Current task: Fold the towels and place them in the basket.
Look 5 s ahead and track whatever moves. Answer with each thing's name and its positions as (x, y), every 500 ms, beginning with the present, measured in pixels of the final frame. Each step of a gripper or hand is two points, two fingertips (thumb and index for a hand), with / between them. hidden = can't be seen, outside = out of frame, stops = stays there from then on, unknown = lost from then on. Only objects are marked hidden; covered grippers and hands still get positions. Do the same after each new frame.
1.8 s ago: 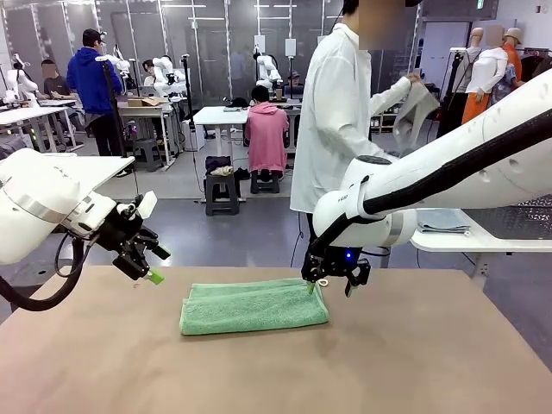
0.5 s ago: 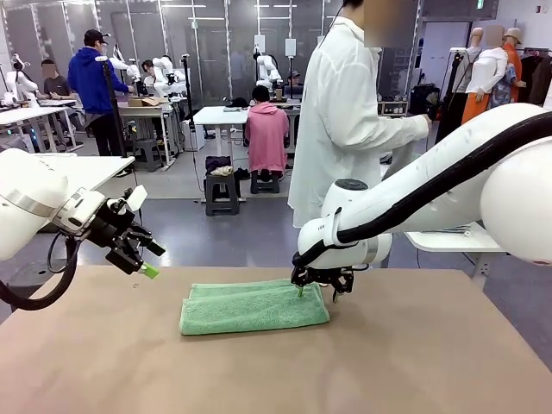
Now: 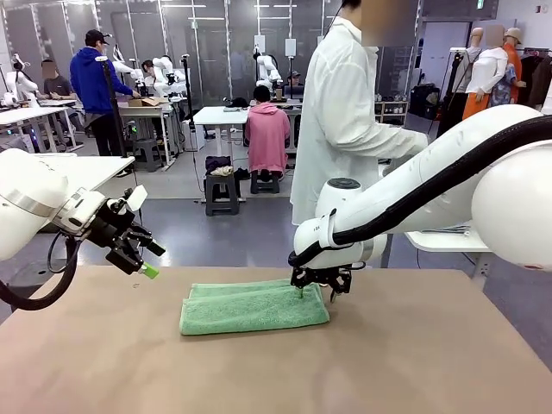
light green towel: (254, 307) (257, 307) (260, 307) (274, 307) (298, 308) (298, 308) (297, 308) (284, 308) (268, 309) (260, 309) (257, 309)
beige towel: (398, 168) (429, 131) hidden hidden hidden hidden hidden (423, 191) hidden hidden hidden
hand on the left: (429, 138)/(431, 143) (452, 102)/(457, 105) outside outside outside outside outside outside outside outside outside
hand on the right: outside (416, 103)/(422, 107) (395, 130)/(401, 134) outside outside outside outside outside outside outside outside
robot's right gripper: (329, 302)/(303, 297) (322, 303)/(311, 302) (318, 303)/(314, 303) (337, 302)/(334, 302) (360, 306)/(352, 305) (355, 305)/(355, 305) (356, 304)/(354, 304) (332, 280)/(330, 280) (265, 290)/(264, 290) (238, 289)/(237, 289) (241, 293)/(226, 290)

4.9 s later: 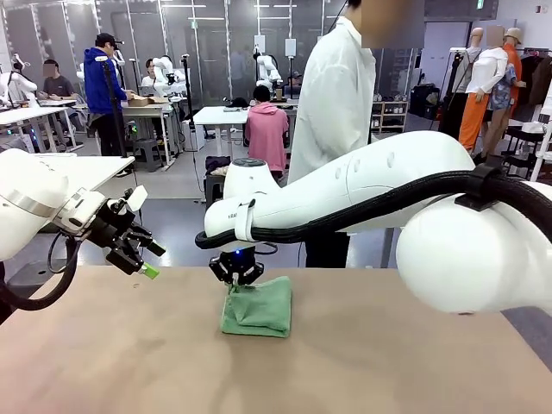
light green towel: (257, 309) (256, 308) (255, 308) (255, 308) (255, 308) (255, 308) (255, 308) (255, 308) (255, 308) (259, 307) (276, 305)
beige towel: hidden hidden (412, 190) (420, 189) (434, 194) (448, 205) (444, 213) stops
hand on the left: outside outside (418, 187)/(423, 198) (430, 181)/(436, 188) (451, 183)/(457, 187) (468, 202)/(472, 208) (465, 217)/(463, 225) (467, 223)/(461, 231) outside outside outside
robot's right gripper: (238, 292)/(228, 291) (248, 290)/(221, 284) (293, 276)/(257, 269) (333, 272)/(296, 264) (332, 273)/(295, 265) (332, 273)/(295, 265) (321, 287)/(285, 278) (310, 306)/(277, 295) (302, 309)/(273, 299) (290, 309)/(281, 306) (287, 307)/(283, 306)

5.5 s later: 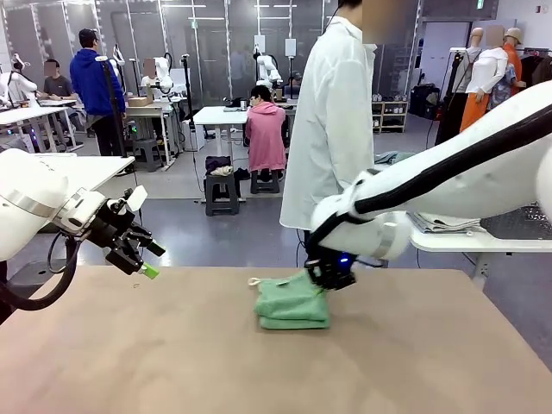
light green towel: (292, 302) (392, 299) (454, 297) stops
light blue towel: (388, 158) (388, 158) (388, 158) (388, 158) (387, 157) (386, 156) (381, 138) (339, 144) (270, 201) (257, 226) (238, 223)
hand on the left: outside outside (360, 236)/(348, 242) (362, 207)/(352, 212) (352, 202)/(343, 209) (346, 202)/(337, 209) (311, 213)/(302, 219) (281, 204)/(277, 213) (264, 181)/(261, 193) (242, 190)/(243, 201) (190, 151)/(176, 171)
hand on the right: outside outside outside (370, 157)/(377, 155) (374, 158)/(383, 156) (376, 154)/(384, 154) (371, 119)/(379, 116) (330, 115)/(338, 115) (279, 169)/(281, 176) (285, 196)/(286, 204) (305, 156)/(311, 164)
robot's right gripper: (322, 295)/(320, 295) (435, 291)/(434, 291) (482, 287)/(472, 286) (488, 280)/(463, 278) (491, 257)/(459, 254) (436, 241)/(393, 227) (415, 245)/(371, 232) stops

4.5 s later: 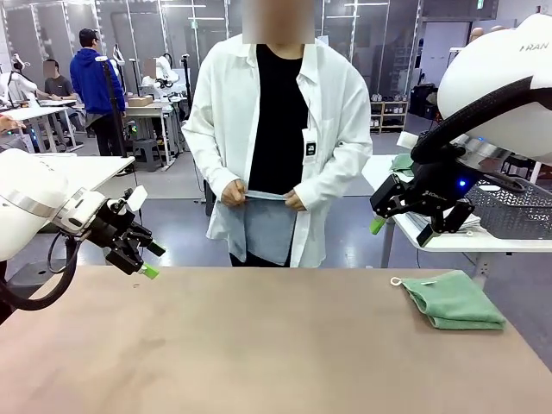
light blue towel: (257, 226) (238, 223) (228, 339) (244, 350) (250, 337) stops
dark green towel: (412, 165) (412, 165) (412, 165) (412, 165) (412, 165) (412, 165) hidden hidden (409, 166) (402, 168) (395, 170)
hand on the left: (242, 190)/(243, 201) (190, 151)/(176, 171) (197, 258)/(183, 279) (205, 295)/(200, 309) (205, 273)/(196, 286) (226, 245)/(216, 258) (273, 217)/(273, 226) outside outside outside (406, 134)/(409, 140)
hand on the right: (285, 196)/(286, 204) (305, 156)/(311, 164) (304, 259)/(308, 270) (310, 301)/(315, 308) (313, 277)/(321, 288) (312, 257)/(323, 272) outside outside (376, 162)/(383, 163) outside outside
robot's left gripper: (155, 275)/(163, 253) (155, 275)/(163, 253) (155, 275)/(163, 253) (155, 275)/(163, 253) (155, 275)/(163, 253) (146, 256)/(154, 231) (154, 287)/(161, 252) (154, 335)/(164, 292) (135, 359)/(151, 315) (135, 356)/(154, 312) (136, 367)/(155, 325)
robot's right gripper: (418, 244)/(374, 231) (418, 244)/(374, 231) (418, 244)/(374, 231) (418, 244)/(374, 231) (418, 244)/(374, 231) (388, 251)/(348, 256) (325, 288)/(310, 326) (300, 337)/(300, 381) (315, 320)/(322, 361) (318, 318)/(323, 359) (327, 331)/(329, 373)

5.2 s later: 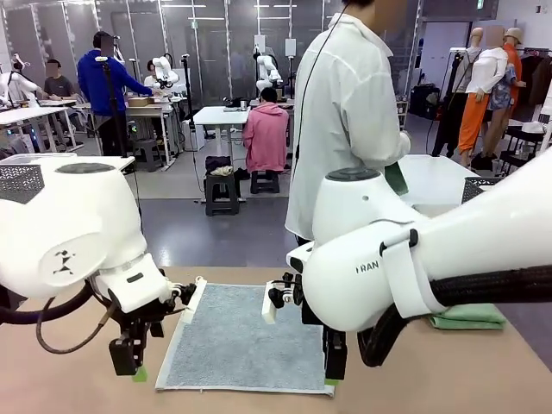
dark green towel: (392, 171) (387, 155) (387, 172) (457, 131) (420, 188) (410, 188) (413, 187) (415, 186) (410, 182) (405, 178) (401, 172)
hand on the left: (406, 134)/(409, 140) (415, 159)/(411, 170) (420, 156)/(417, 164) (455, 97)/(460, 105) (412, 182)/(407, 193) (406, 179)/(401, 190) (439, 171)/(435, 182) (450, 180)/(444, 189) (425, 182)/(419, 191) (400, 183)/(394, 192) (386, 184)/(379, 193)
hand on the right: outside (390, 116)/(398, 117) (385, 131)/(392, 135) (417, 97)/(426, 94) outside outside (406, 148)/(412, 151) outside outside outside (392, 154)/(399, 155)
robot's left gripper: (140, 378)/(159, 336) (151, 402)/(169, 360) (154, 402)/(169, 361) (158, 400)/(173, 359) (161, 396)/(174, 364) (161, 395)/(174, 362) (161, 394)/(172, 366) (162, 390)/(171, 367) (164, 389)/(171, 371) (169, 380)/(170, 378) (171, 372)/(172, 370)
robot's right gripper: (328, 342)/(329, 385) (327, 355)/(327, 399) (328, 363)/(331, 406) (327, 365)/(329, 406) (326, 370)/(328, 405) (324, 367)/(326, 403) (325, 372)/(327, 403) (328, 377)/(329, 402) (329, 381)/(329, 400) (327, 387)/(327, 389) (323, 379)/(323, 382)

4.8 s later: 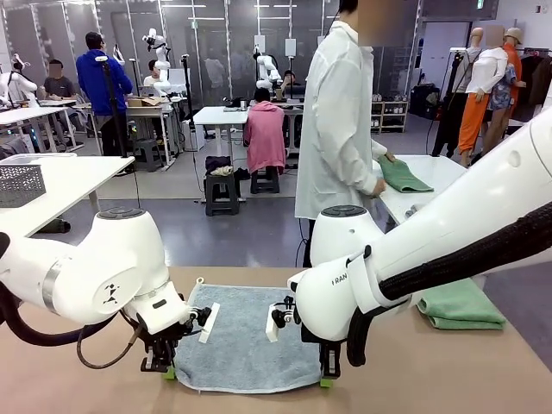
light blue towel: (251, 337) (251, 329) (251, 321) (250, 315) (251, 311) stops
hand on the right: (389, 158)/(396, 161) (396, 147)/(403, 147) (403, 147)/(410, 145) (409, 164)/(416, 162) outside outside outside outside outside outside outside
robot's left gripper: (170, 378)/(172, 375) (171, 351)/(172, 349) (171, 336)/(172, 334) (176, 313)/(177, 310) (182, 287)/(183, 285) (195, 282)/(196, 279) (191, 286)/(195, 270) (168, 265)/(177, 246) (139, 260)/(151, 239) (140, 267)/(150, 247) (141, 270)/(149, 250)
robot's right gripper: (325, 386)/(326, 389) (321, 355)/(320, 358) (319, 342)/(319, 344) (323, 319)/(323, 322) (324, 295)/(324, 297) (322, 288)/(322, 291) (325, 277)/(324, 292) (328, 262)/(319, 279) (332, 278)/(303, 285) (333, 281)/(304, 287) (348, 316)/(318, 314)

